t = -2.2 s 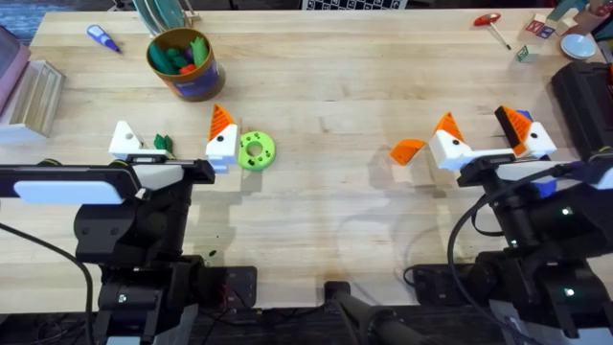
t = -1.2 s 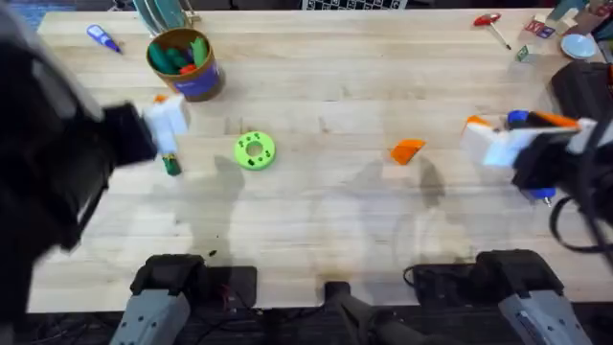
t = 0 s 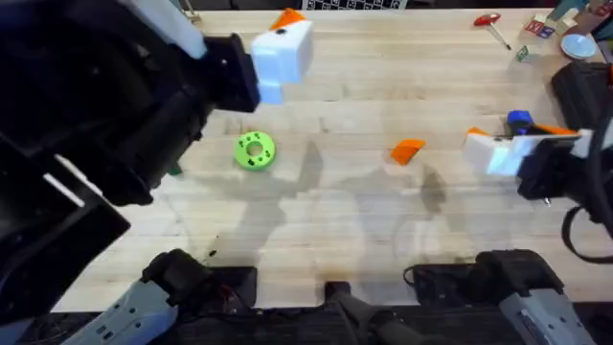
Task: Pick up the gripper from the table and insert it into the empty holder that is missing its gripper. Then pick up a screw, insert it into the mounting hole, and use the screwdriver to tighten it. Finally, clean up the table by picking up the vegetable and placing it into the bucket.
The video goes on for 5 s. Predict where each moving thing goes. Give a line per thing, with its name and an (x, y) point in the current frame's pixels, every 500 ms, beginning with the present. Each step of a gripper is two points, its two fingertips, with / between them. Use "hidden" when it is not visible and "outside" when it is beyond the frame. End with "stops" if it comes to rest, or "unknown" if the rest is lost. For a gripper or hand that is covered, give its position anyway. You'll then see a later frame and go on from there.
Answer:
left gripper: (172, 10)/(290, 9) (203, 29)/(319, 41) (198, 63)/(309, 79) (186, 95)/(288, 109) (219, 116)/(303, 148) (231, 121)/(311, 159) stops
right gripper: (469, 130)/(530, 125) (459, 173)/(512, 171) (459, 173)/(512, 171) (459, 173)/(512, 171) (459, 173)/(512, 171) (459, 173)/(512, 171) (459, 173)/(512, 171) (460, 145)/(517, 140) (438, 150)/(486, 145) (414, 157)/(449, 153) (400, 153)/(425, 148)

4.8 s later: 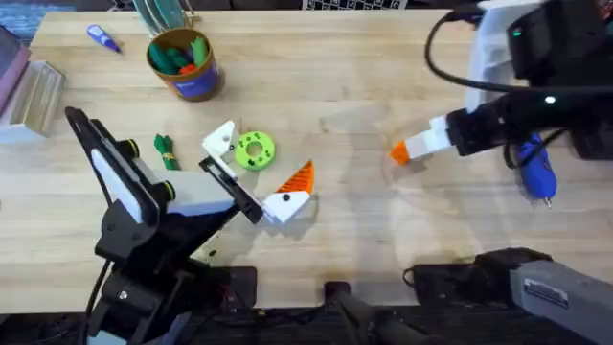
orange gripper finger piece: (407, 150) (407, 150) (405, 151) (377, 113) (339, 91) (301, 131) (286, 147) (280, 147) (274, 146) (267, 145) (260, 145)
left gripper: (232, 121)/(311, 160) (233, 121)/(312, 160) (233, 121)/(312, 161) (233, 121)/(312, 161) (235, 122)/(313, 162) (252, 128)/(324, 183) (257, 131)/(327, 189) (256, 130)/(326, 188) (255, 130)/(326, 187) (252, 129)/(324, 183) (249, 128)/(321, 179)
right gripper: (402, 153)/(429, 149) (396, 151)/(420, 147) (401, 151)/(410, 148) (374, 111)/(380, 112) (336, 88)/(341, 95) (302, 127)/(307, 133) (292, 140)/(297, 145) (286, 138)/(291, 144) (281, 136)/(286, 143) (270, 135)/(275, 142) (258, 135)/(264, 142)

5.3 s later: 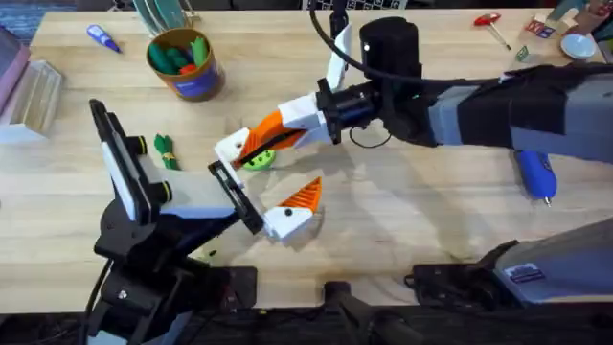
left gripper: (247, 127)/(320, 176) (276, 134)/(323, 182) (291, 138)/(326, 187) (292, 139)/(326, 188) (292, 140)/(325, 187) (288, 138)/(323, 182) (283, 136)/(320, 177) (283, 135)/(320, 176) (281, 134)/(319, 173) (288, 139)/(324, 183) (291, 141)/(325, 187)
right gripper: (251, 134)/(257, 142) (252, 130)/(263, 141) (249, 127)/(268, 140) (268, 127)/(284, 141) (268, 131)/(278, 141) (263, 133)/(270, 141) (259, 131)/(266, 140) (259, 130)/(265, 140) (257, 130)/(264, 139) (257, 132)/(272, 144) (271, 113)/(288, 127)

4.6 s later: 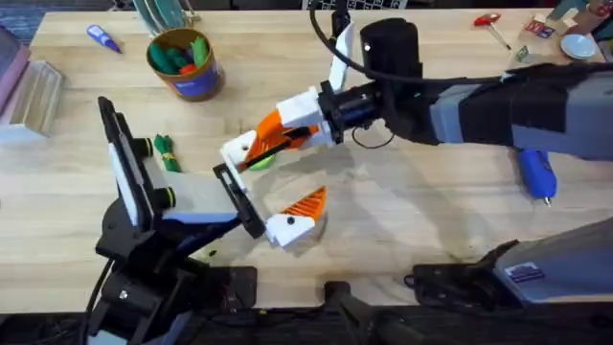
orange gripper finger piece: (262, 149) (264, 149) (265, 149) (265, 149) (261, 146) (253, 141) (250, 139) stops
left gripper: (290, 140)/(325, 186) (292, 141)/(325, 187) (292, 142)/(326, 188) (292, 142)/(326, 188) (287, 138)/(323, 182) (279, 130)/(319, 172) (276, 127)/(317, 168) (275, 126)/(317, 167) stops
right gripper: (257, 132)/(274, 145) (275, 108)/(291, 123) (280, 124)/(300, 121) (279, 146)/(296, 120) (274, 150)/(289, 118) (266, 150)/(282, 120) (256, 156)/(269, 125) (248, 160)/(257, 132) (247, 158)/(251, 139) (245, 156)/(245, 147) (251, 148)/(251, 140)

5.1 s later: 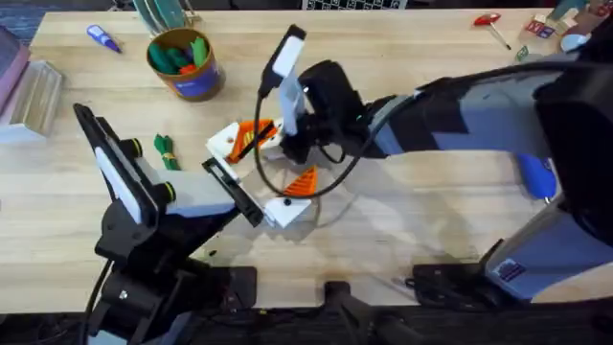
green ring screw holder: (261, 138) (275, 123) (281, 117) (274, 112) (274, 112) hidden hidden hidden hidden hidden hidden
small black screw: hidden hidden hidden (299, 84) (245, 83) hidden hidden hidden hidden hidden hidden
right gripper: (253, 146)/(253, 138) (267, 130)/(266, 124) (273, 122)/(272, 115) (297, 80)/(294, 74) (239, 76)/(236, 68) (221, 102)/(218, 95) (211, 118)/(208, 111) (211, 119)/(209, 112) (213, 122)/(210, 116) (215, 128)/(212, 122) (217, 133)/(214, 128)

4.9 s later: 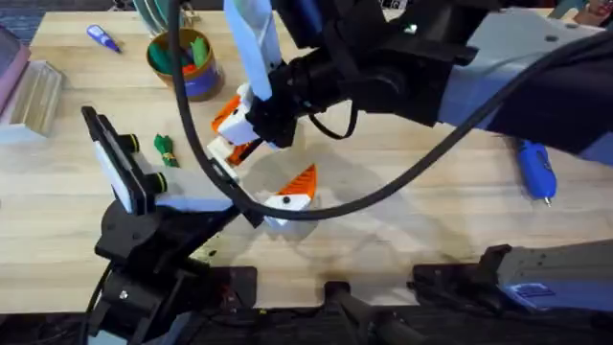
orange gripper finger piece: (247, 145) (247, 146) (248, 145) (249, 145) (249, 145) (250, 144) (251, 143) (251, 143) (254, 144) (271, 150) (273, 152)
small black screw: hidden hidden hidden hidden hidden hidden (233, 142) (233, 142) (236, 143) (252, 150) (254, 152)
left gripper: (273, 130)/(315, 163) (273, 131)/(316, 163) (274, 131)/(316, 163) (275, 130)/(316, 164) (275, 130)/(316, 164) (276, 130)/(316, 165) (277, 130)/(316, 164) (277, 129)/(316, 164) (281, 132)/(318, 170) (300, 147)/(329, 201) (302, 149)/(330, 203)
right gripper: (216, 132)/(214, 127) (220, 138)/(217, 132) (221, 141)/(218, 135) (221, 143)/(218, 137) (220, 148)/(217, 142) (216, 152)/(220, 134) (224, 159)/(238, 113) (261, 110)/(288, 67) (336, 99)/(364, 67) (367, 177)/(377, 143) (366, 197)/(367, 149)

